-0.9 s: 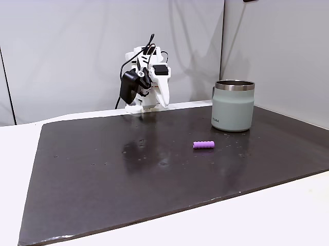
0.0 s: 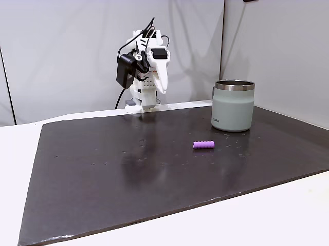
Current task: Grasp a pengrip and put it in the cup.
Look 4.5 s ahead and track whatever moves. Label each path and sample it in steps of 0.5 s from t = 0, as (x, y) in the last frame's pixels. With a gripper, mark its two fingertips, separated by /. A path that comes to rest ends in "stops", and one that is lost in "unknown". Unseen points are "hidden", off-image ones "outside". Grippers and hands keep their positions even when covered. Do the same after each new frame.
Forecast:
purple pen grip: (204, 145) (204, 145) (204, 145) (204, 145) (204, 145) (203, 144) (203, 143) (206, 105) (224, 71) (237, 76)
white robot gripper: (164, 92)/(163, 93) (173, 94)/(171, 93) (182, 99)/(179, 96) (191, 116)/(189, 112) (199, 133)/(198, 128) (201, 139)/(200, 134) (202, 144)/(201, 140) (206, 108)/(205, 105) (226, 73)/(221, 72) (244, 69)/(234, 71)

